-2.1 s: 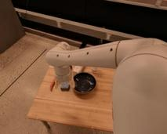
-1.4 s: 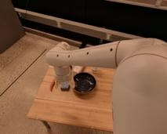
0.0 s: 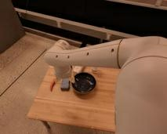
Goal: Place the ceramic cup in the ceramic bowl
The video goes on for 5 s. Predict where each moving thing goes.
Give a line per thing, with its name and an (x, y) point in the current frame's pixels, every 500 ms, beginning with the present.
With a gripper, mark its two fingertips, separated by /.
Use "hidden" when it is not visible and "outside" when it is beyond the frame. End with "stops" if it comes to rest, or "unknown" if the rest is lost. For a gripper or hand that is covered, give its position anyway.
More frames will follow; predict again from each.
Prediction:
robot's right gripper: (57, 83)/(73, 81) (59, 70)/(75, 68) (59, 70)/(75, 68) (63, 61)/(78, 64) (82, 54)/(95, 61) (87, 60)/(101, 60) (86, 58)/(100, 59) (85, 59)/(98, 60) (85, 60)/(98, 61) (87, 58)/(99, 58) (84, 61)/(96, 62)

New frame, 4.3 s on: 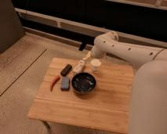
white ceramic cup: (96, 65) (96, 65) (96, 65) (95, 63) (93, 59) (92, 56) (87, 59) (83, 63) (82, 70) (84, 77) (85, 81)
robot's right gripper: (86, 58)/(99, 59) (85, 59)/(97, 60) (83, 63)/(95, 64) (88, 65)/(92, 66) (91, 59)/(92, 59) (86, 54)/(87, 54) (80, 56)/(81, 56) (79, 61)/(80, 61) (77, 68)/(78, 68) (76, 76)/(77, 76) (81, 76)/(82, 77)

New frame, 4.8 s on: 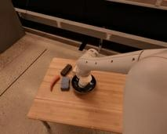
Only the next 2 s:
robot's right gripper: (80, 77)/(81, 77) (81, 75)/(82, 75) (75, 77)/(85, 79) (74, 78)/(86, 79) (73, 76)/(86, 78)

